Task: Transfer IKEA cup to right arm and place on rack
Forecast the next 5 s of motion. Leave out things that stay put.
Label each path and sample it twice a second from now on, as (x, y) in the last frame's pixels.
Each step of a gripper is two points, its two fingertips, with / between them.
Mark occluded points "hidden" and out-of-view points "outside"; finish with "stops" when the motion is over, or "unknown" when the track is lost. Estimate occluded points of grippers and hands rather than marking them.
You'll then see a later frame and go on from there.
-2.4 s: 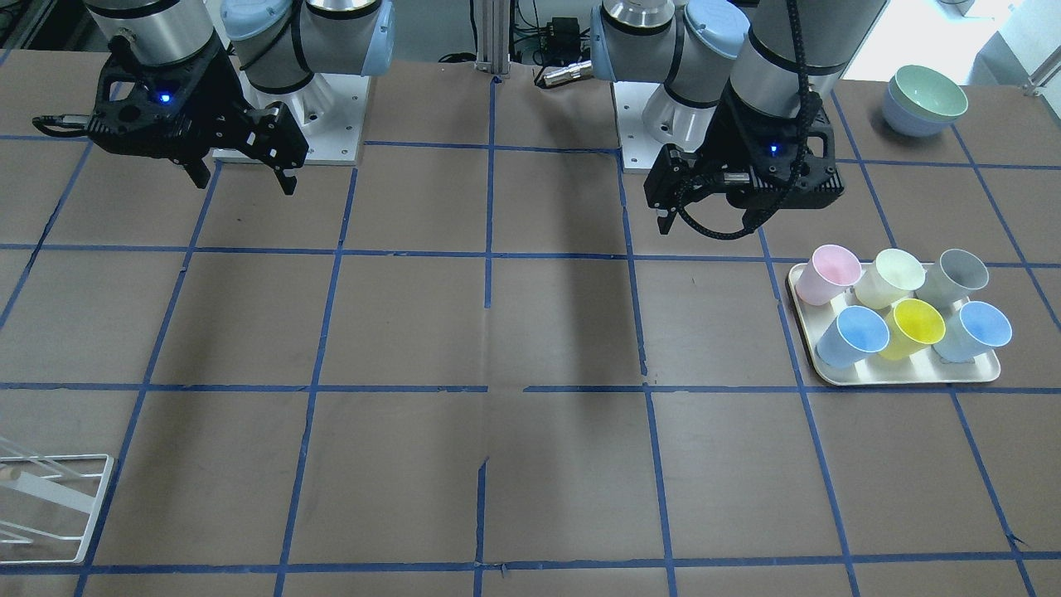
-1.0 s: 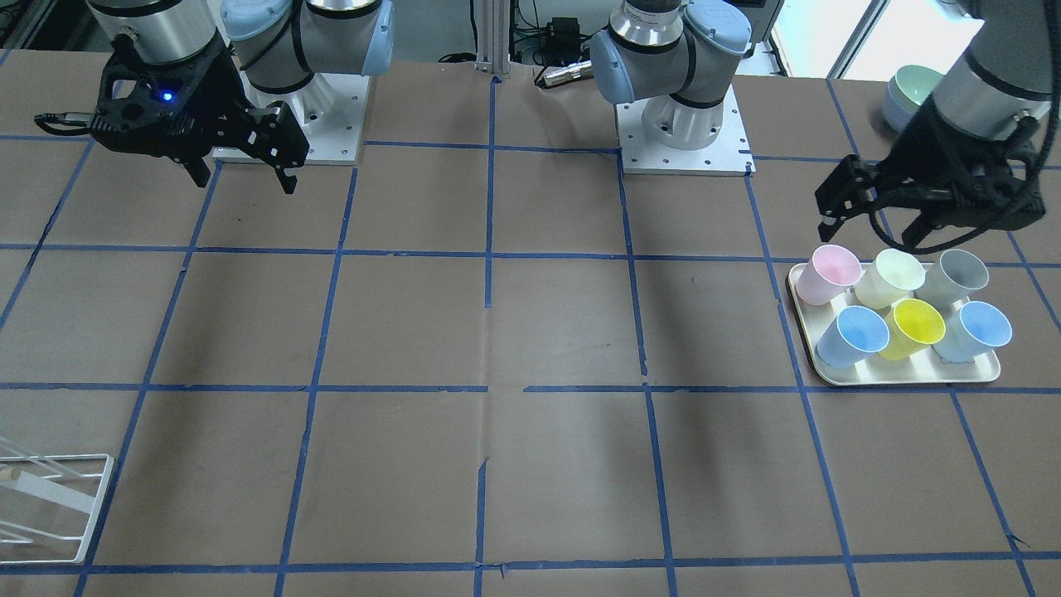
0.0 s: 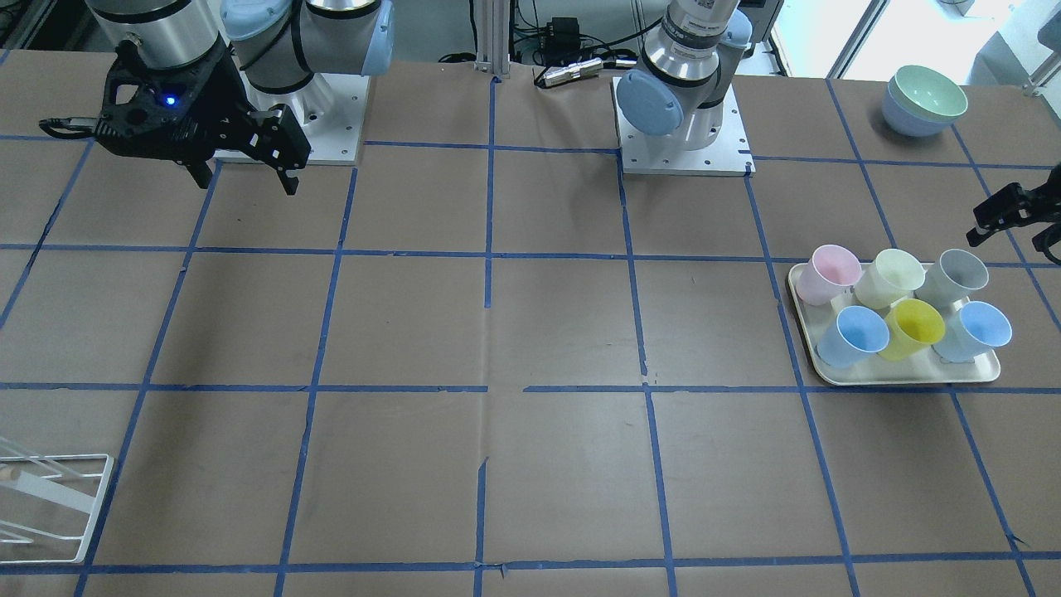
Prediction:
grey plastic cup: (953, 279) (953, 279) (953, 279) (953, 279) (953, 279) (956, 274) (965, 255) (974, 236) (934, 214) (832, 191) (730, 177)
robot's left gripper: (1032, 246)/(972, 242) (1049, 268)/(991, 261) (1020, 279)/(968, 271) (1004, 283)/(955, 275) (992, 286)/(953, 279) (972, 283)/(970, 282) (987, 272)/(985, 272) (1020, 241)/(1018, 240) (957, 227)/(955, 226) (832, 207)/(831, 205) (696, 193)/(696, 191)
robot's right gripper: (290, 191)/(212, 185) (290, 193)/(212, 187) (290, 193)/(212, 187) (290, 193)/(212, 187) (291, 193)/(213, 187) (297, 193)/(220, 189) (318, 192)/(244, 192) (374, 175)/(308, 190) (422, 126)/(376, 167) (423, 80)/(410, 139) (391, 73)/(412, 137)

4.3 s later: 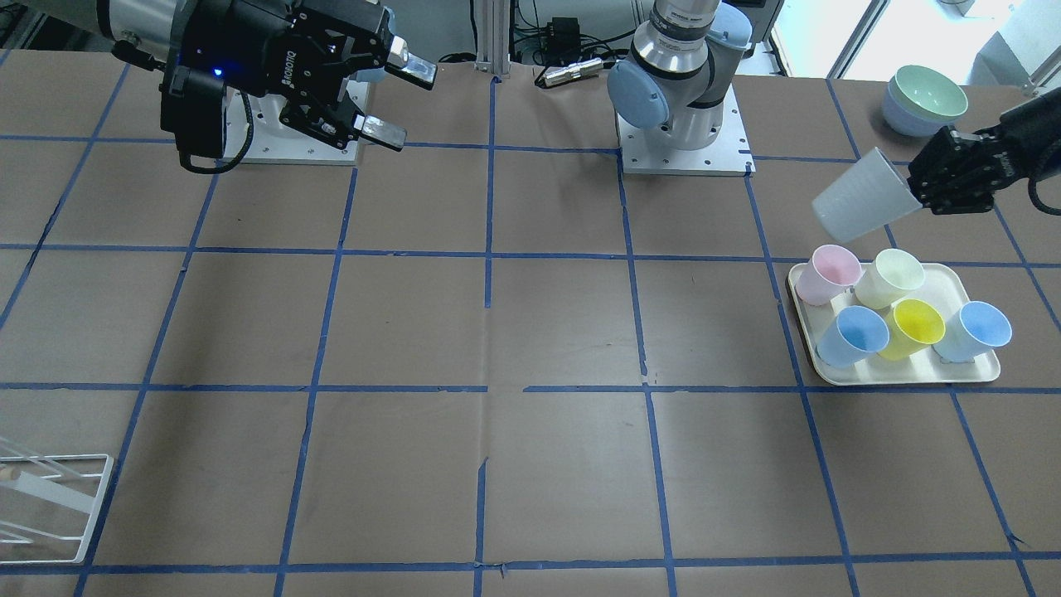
grey plastic cup: (865, 196) (764, 181) (667, 156) (575, 124) (536, 111) (527, 107) (519, 105) (519, 105) (519, 106) (489, 117) (440, 134)
robot's left gripper: (873, 212)/(872, 210) (740, 201)/(740, 199) (618, 169)/(617, 167) (559, 144)/(559, 142) (532, 134)/(532, 131) (527, 132)/(527, 129) (527, 133)/(527, 131) (527, 134)/(527, 132) (527, 136)/(527, 133) (528, 141)/(527, 137) (542, 164)/(533, 114)
robot's right gripper: (432, 86)/(406, 142) (397, 77)/(410, 139) (392, 84)/(417, 145) (401, 97)/(425, 157) (419, 83)/(445, 143) (447, 83)/(468, 139) (467, 70)/(485, 127) (471, 72)/(488, 127) (493, 81)/(505, 130) (500, 88)/(509, 127) (479, 97)/(491, 132)

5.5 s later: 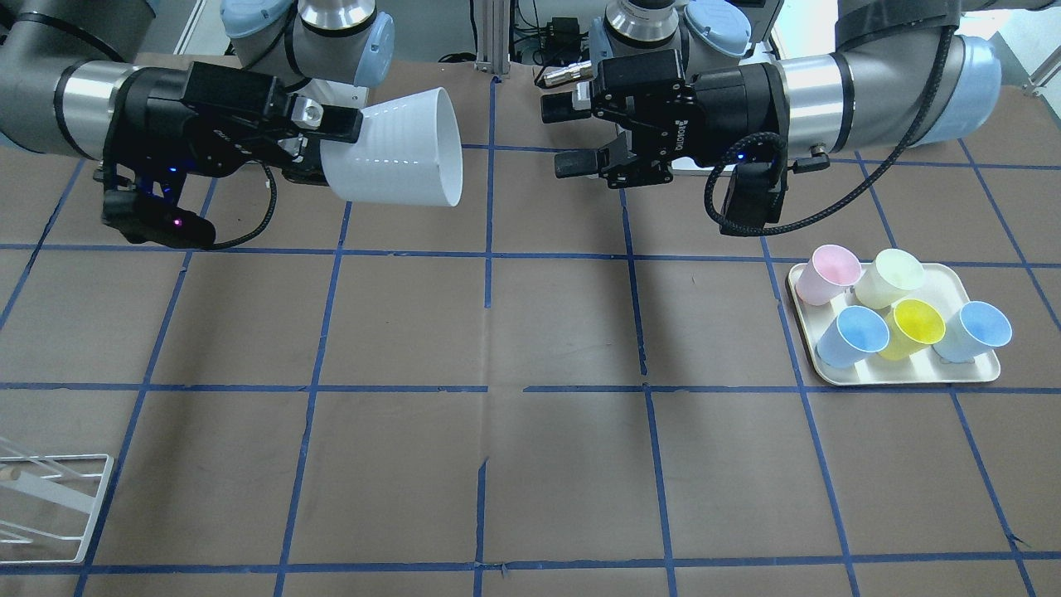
grey plastic cup: (395, 149) (326, 198) (258, 247) (148, 279) (71, 320) (18, 370) (5, 389) (1, 404) (3, 419) (9, 427) (17, 430)
robot's left gripper: (554, 166)/(540, 115) (596, 199)/(561, 169) (666, 232)/(609, 224) (741, 249)/(672, 252) (758, 261)/(680, 265) (752, 228)/(674, 226) (752, 218)/(675, 215) stops
robot's right gripper: (357, 134)/(388, 168) (314, 210)/(321, 230) (266, 240)/(238, 246) (170, 255)/(117, 260) (56, 305)/outside (16, 349)/outside outside outside outside (3, 412)/outside (16, 416)/outside

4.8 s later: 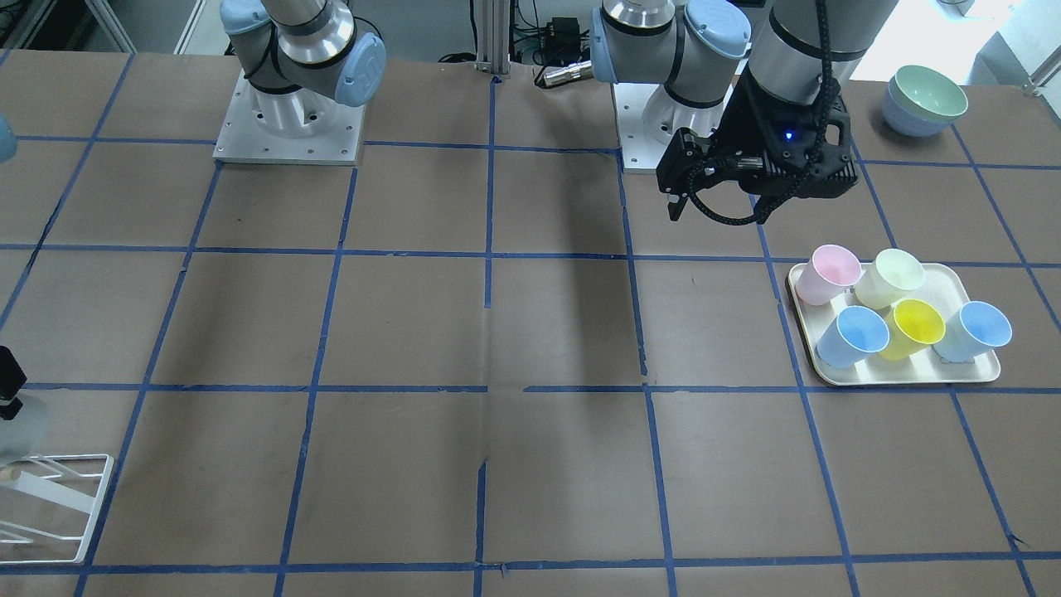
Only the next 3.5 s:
robot's right gripper: (11, 413)/outside (23, 419)/outside (31, 423)/outside (30, 420)/outside (29, 374)/outside (69, 250)/outside (190, 204)/(109, 194) (284, 185)/(203, 175)

